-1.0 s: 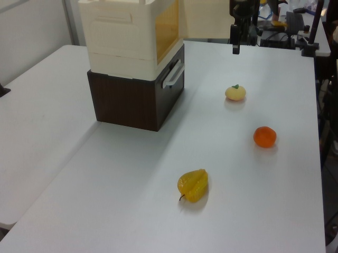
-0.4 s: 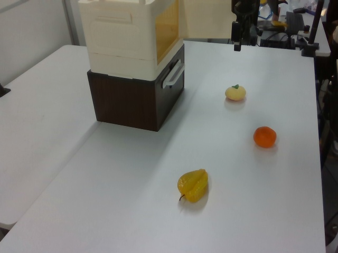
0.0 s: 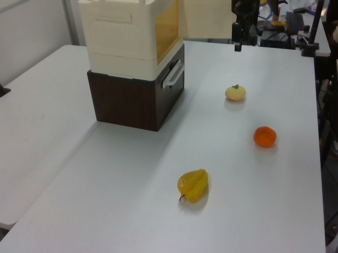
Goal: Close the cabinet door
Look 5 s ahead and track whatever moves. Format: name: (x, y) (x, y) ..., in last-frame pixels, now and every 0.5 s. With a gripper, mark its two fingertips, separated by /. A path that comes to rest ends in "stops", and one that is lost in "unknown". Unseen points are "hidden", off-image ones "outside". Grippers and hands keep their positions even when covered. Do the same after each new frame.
cream cabinet door: (215, 16) (215, 16) (215, 16) (215, 16) (215, 16) (215, 16) (214, 19) (204, 27) (186, 30) (175, 31) (169, 31)
gripper: (247, 42)/(240, 53) (243, 50)/(243, 50) (242, 44)/(241, 44) (231, 9)/(230, 9) outside outside (220, 0)/(219, 0) (207, 8)/(207, 8) (192, 11)/(192, 11) (180, 9)/(180, 9) (187, 21)/(187, 21)

